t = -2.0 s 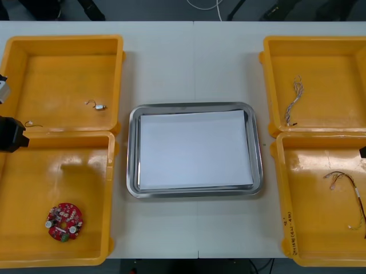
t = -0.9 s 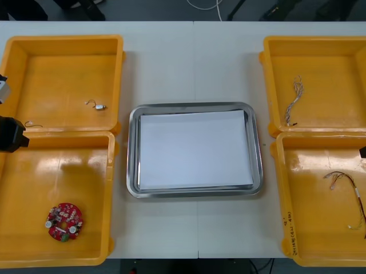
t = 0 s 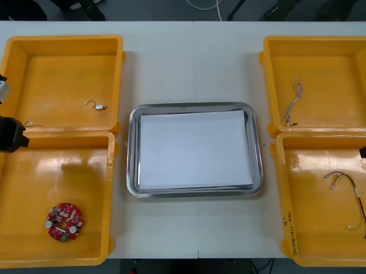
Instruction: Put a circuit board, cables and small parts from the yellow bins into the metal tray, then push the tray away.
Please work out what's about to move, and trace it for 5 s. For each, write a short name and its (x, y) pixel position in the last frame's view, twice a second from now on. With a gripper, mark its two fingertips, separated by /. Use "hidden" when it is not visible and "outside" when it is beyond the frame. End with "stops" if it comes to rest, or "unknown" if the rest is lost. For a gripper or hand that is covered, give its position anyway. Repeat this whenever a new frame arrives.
robot's left gripper: (27, 144)/(5, 142) (27, 144)/(5, 142) (27, 144)/(5, 142) (27, 144)/(5, 142) (27, 144)/(5, 142) (27, 145)/(5, 143) (29, 149)/(7, 148) (37, 154)/(17, 151) (40, 177)/(20, 169) (47, 210)/(29, 200) (48, 220)/(30, 210)
robot's right gripper: (361, 155)/outside (361, 155)/outside (361, 155)/outside (361, 155)/outside (361, 155)/outside (361, 155)/outside (361, 148)/outside (357, 159)/outside (358, 175)/outside (358, 171)/outside (346, 185)/(364, 186)

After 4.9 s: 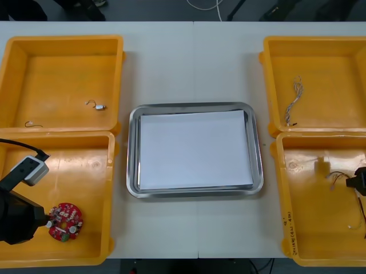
round red circuit board: (65, 222) (65, 222) (65, 222) (65, 222) (65, 222) (65, 222) (65, 222) (65, 222) (66, 221) (63, 215) (50, 196)
red, black and yellow cable: (351, 195) (351, 195) (351, 195) (352, 195) (353, 195) (359, 185) (364, 170) (365, 156) (364, 138) (347, 133) (325, 136)
robot's left gripper: (48, 219)/(30, 209) (56, 219)/(38, 208) (60, 226)/(43, 213) (63, 231)/(48, 218) (64, 240)/(50, 226) (69, 245)/(55, 232) (69, 244)/(55, 231) (73, 242)/(60, 229) (67, 236)/(66, 235) (65, 235)/(64, 234) (48, 214)/(46, 213)
robot's right gripper: (347, 183)/(365, 184) (346, 191)/(364, 191) (344, 191)/(362, 192) (352, 192)/(357, 192) (354, 192)/(355, 192) (363, 184)/(363, 184) outside outside outside (347, 126)/(348, 125) (323, 130)/(323, 130)

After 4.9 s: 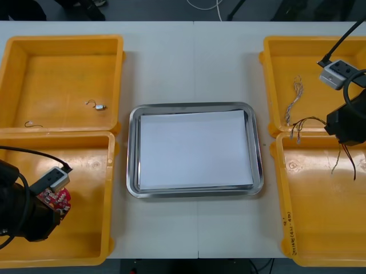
round red circuit board: (53, 203) (37, 172) (37, 150) (60, 137) (98, 133) (131, 133) (150, 142) (157, 155) (162, 164) (163, 168) (161, 168)
red, black and yellow cable: (329, 136) (308, 135) (300, 138) (296, 140) stops
robot's left gripper: (52, 219)/(51, 218) (38, 191)/(36, 190) (33, 168)/(31, 167) (58, 152)/(56, 150) (96, 147)/(95, 145) (127, 148)/(126, 146) (146, 153)/(145, 151) (152, 166)/(151, 164) (158, 175)/(157, 173) (161, 180)/(160, 178) (157, 178)/(156, 176)
robot's right gripper: (327, 130)/(327, 130) (304, 128)/(304, 128) (294, 132)/(294, 132) (289, 134)/(290, 133) (289, 134)/(289, 134) (289, 134)/(289, 134) (290, 132)/(290, 132) stops

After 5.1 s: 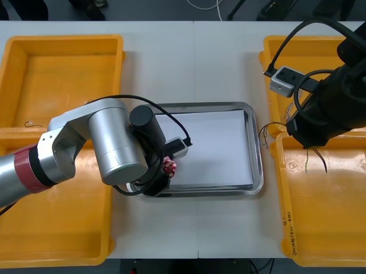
red, black and yellow cable: (296, 139) (295, 138) (295, 138) (265, 143) (231, 148) (224, 158) (217, 167) (222, 173) (220, 173) (217, 168) (216, 167)
robot's left gripper: (157, 178)/(155, 176) (158, 185)/(149, 170) (155, 178)/(144, 164) (152, 152)/(139, 140) (123, 116)/(106, 107) (91, 81)/(72, 77) (51, 81)/(29, 80) (41, 88)/(19, 88) (38, 96)/(17, 96) (40, 102)/(20, 99) (41, 111)/(22, 106)
robot's right gripper: (290, 131)/(291, 131) (290, 131)/(291, 131) (288, 131)/(288, 130) (258, 136)/(258, 135) (223, 140)/(223, 140) (218, 156)/(219, 156) (211, 159)/(211, 159) (215, 167)/(215, 167) (211, 170)/(211, 169) (207, 176)/(208, 158) (207, 171)/(208, 154)

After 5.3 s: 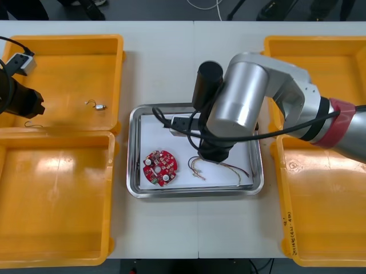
small silver motor with wires: (39, 126) (39, 126) hidden hidden hidden hidden (47, 124) (48, 112) (52, 102) (56, 97) (58, 95)
robot's left gripper: (41, 111)/(23, 106) (40, 114)/(22, 110) (43, 121)/(26, 115) (43, 126)/(27, 120) (35, 123)/(35, 123) (35, 123)/(35, 123) (36, 117)/(36, 117) (38, 100)/(38, 100) (41, 86)/(40, 86) (45, 82)/(45, 82) (53, 87)/(37, 82)
robot's right gripper: (207, 155)/(210, 138) (227, 124)/(237, 108) (250, 85)/(268, 76) (285, 60)/(307, 55) (308, 63)/(331, 61) (323, 70)/(345, 73) (316, 69)/(334, 76) (306, 75)/(323, 84) (304, 74)/(321, 83) (300, 73)/(315, 83) (296, 90)/(310, 100)

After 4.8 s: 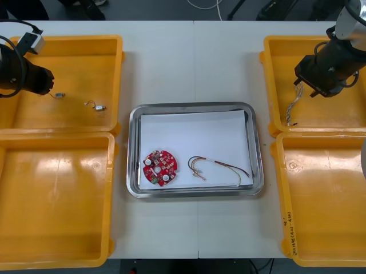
small silver motor with wires: (58, 95) (58, 95) (58, 95) (58, 95) (59, 95) hidden hidden hidden hidden hidden (45, 83)
twisted white cable: (294, 101) (294, 101) (294, 101) (294, 101) (294, 101) (298, 99) (303, 96) (313, 85) (325, 69) (299, 70) (280, 80)
robot's left gripper: (50, 85)/(40, 82) (54, 89)/(37, 84) (54, 95)/(41, 86) (57, 97)/(45, 86) (59, 96)/(46, 87) (66, 97)/(53, 89) (64, 99)/(51, 92) (61, 97)/(55, 94) (60, 96)/(58, 95) (63, 95)/(60, 93) (60, 86)/(57, 85)
robot's right gripper: (297, 84)/(310, 95) (294, 92)/(307, 103) (293, 92)/(307, 103) (292, 97)/(304, 108) (291, 97)/(303, 107) (294, 103)/(295, 104) (300, 99)/(300, 99) (314, 85)/(315, 85) (329, 65)/(330, 66) (300, 69)/(300, 69) (273, 83)/(273, 83)

